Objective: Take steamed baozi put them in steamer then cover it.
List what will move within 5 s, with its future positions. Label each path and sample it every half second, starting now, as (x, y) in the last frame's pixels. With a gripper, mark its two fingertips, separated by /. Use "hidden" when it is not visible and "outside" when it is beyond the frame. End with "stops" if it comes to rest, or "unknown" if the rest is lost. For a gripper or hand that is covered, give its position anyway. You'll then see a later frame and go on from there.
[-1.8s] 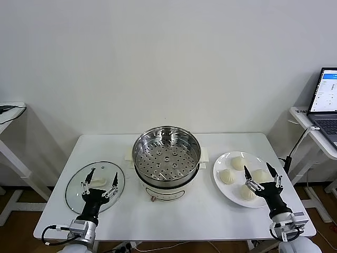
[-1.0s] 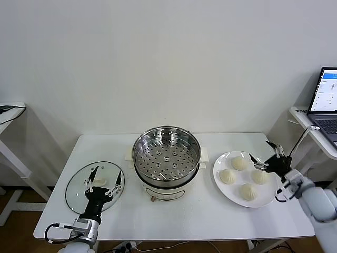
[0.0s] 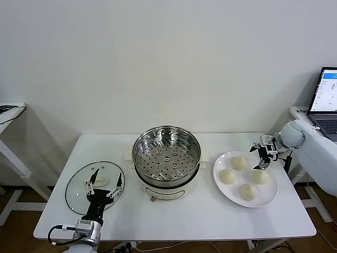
white baozi: (239, 163) (239, 163) (238, 161) (236, 149) (235, 137) (222, 132) (192, 136) (173, 139) (169, 141) (166, 142) (166, 142)
robot's left gripper: (97, 170)/(121, 174) (99, 171)/(122, 176) (99, 172)/(122, 176) (100, 172)/(122, 176) (100, 173)/(123, 177) (97, 173)/(120, 177) (95, 172)/(118, 176) (90, 173)/(113, 178) (89, 173)/(112, 178) (89, 174)/(112, 178) (92, 175)/(116, 179)
robot's right gripper: (252, 153)/(256, 170) (245, 155)/(249, 171) (240, 156)/(244, 171) (241, 157)/(245, 170) (239, 136)/(245, 150) (208, 126)/(223, 135) (176, 135)/(194, 137) (164, 138)/(180, 138) (162, 139)/(177, 140) (160, 140)/(178, 142) (178, 122)/(197, 130)

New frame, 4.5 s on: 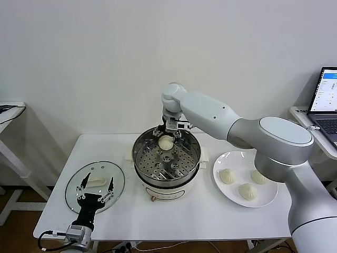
white baozi: (227, 176) (227, 176) (227, 176) (227, 176) (227, 176) (227, 176) (228, 176) (230, 174) (229, 160) (210, 147) (179, 145)
robot's left gripper: (89, 174)/(112, 178) (92, 175)/(116, 179) (94, 175)/(117, 180) (94, 176)/(117, 180) (95, 176)/(118, 181) (95, 177)/(118, 181) (95, 177)/(118, 181) (95, 176)/(118, 180) (95, 175)/(119, 180) (95, 173)/(119, 178) (89, 173)/(112, 178)
robot's right gripper: (160, 140)/(178, 142) (178, 122)/(197, 130) (224, 135)/(238, 150) (234, 154)/(241, 171) (232, 165)/(237, 182) (230, 169)/(234, 185) (229, 170)/(233, 185) (231, 168)/(235, 183) (232, 151)/(236, 166) (211, 135)/(215, 153) (174, 138)/(178, 155)

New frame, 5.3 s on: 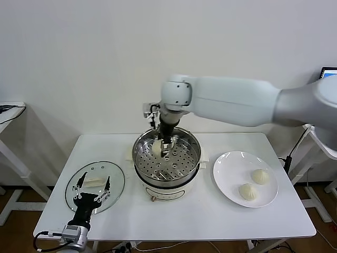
white baozi: (160, 148) (154, 153) (149, 159) stops
white baozi: (248, 191) (248, 191) (248, 191) (248, 191) (248, 191) (248, 191) (248, 191) (248, 191) (249, 187) (246, 169) (229, 140)
robot's right gripper: (161, 142)/(164, 158) (153, 149)/(155, 163) (153, 148)/(155, 165) (180, 135)/(184, 152) (237, 151)/(244, 170) (254, 174)/(262, 193) (250, 181)/(257, 199) (248, 184)/(255, 202) (248, 184)/(253, 199) (247, 161)/(252, 177) (227, 128)/(235, 144)

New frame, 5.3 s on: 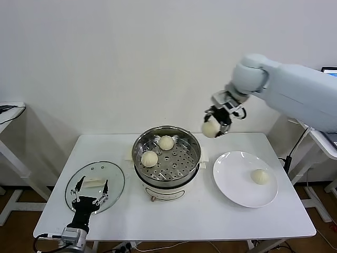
white baozi: (211, 129) (182, 138) (167, 158) (165, 169) stops
robot's right gripper: (204, 124)/(216, 137) (173, 138)/(191, 143) (161, 159)/(179, 159) (159, 169)/(178, 169) (160, 172)/(178, 173) (159, 168)/(180, 169) (187, 149)/(208, 157) (238, 147)/(252, 163) (262, 161)/(272, 178) (267, 166)/(274, 184) (263, 168)/(269, 185)

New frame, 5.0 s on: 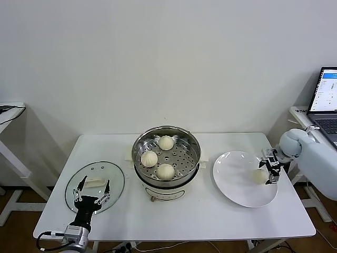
white baozi: (260, 177) (260, 176) (261, 174) (252, 160) (236, 147) (200, 144) (182, 147) (183, 152) (182, 153) stops
robot's right gripper: (263, 168)/(269, 185) (260, 170)/(265, 185) (262, 169)/(267, 183) (262, 155)/(267, 170) (236, 140)/(242, 156) (200, 138)/(206, 154) (183, 140)/(188, 155) (185, 145)/(190, 159) (184, 147)/(189, 161) (183, 147)/(188, 162) (187, 135)/(192, 152)

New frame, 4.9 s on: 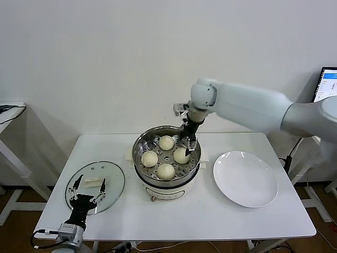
glass lid with cream handle: (95, 188) (95, 188) (95, 188) (95, 188) (95, 188) (95, 188) (95, 188) (95, 188) (95, 188) (94, 187) (88, 184)
robot's left gripper: (81, 176)/(104, 180) (83, 175)/(106, 179) (81, 170)/(105, 174) (82, 168)/(106, 172) (82, 171)/(105, 177) (82, 176)/(98, 186) (87, 179)/(93, 190) (88, 172)/(93, 184) (91, 165)/(95, 176) (93, 168)/(95, 174) (94, 169)/(94, 171)
robot's right gripper: (185, 139)/(190, 156) (195, 125)/(198, 143) (211, 97)/(202, 114) (242, 104)/(223, 114) (252, 151)/(232, 153) (251, 170)/(230, 168) (250, 175)/(229, 173) (248, 178)/(228, 176) (247, 181)/(227, 179) stops

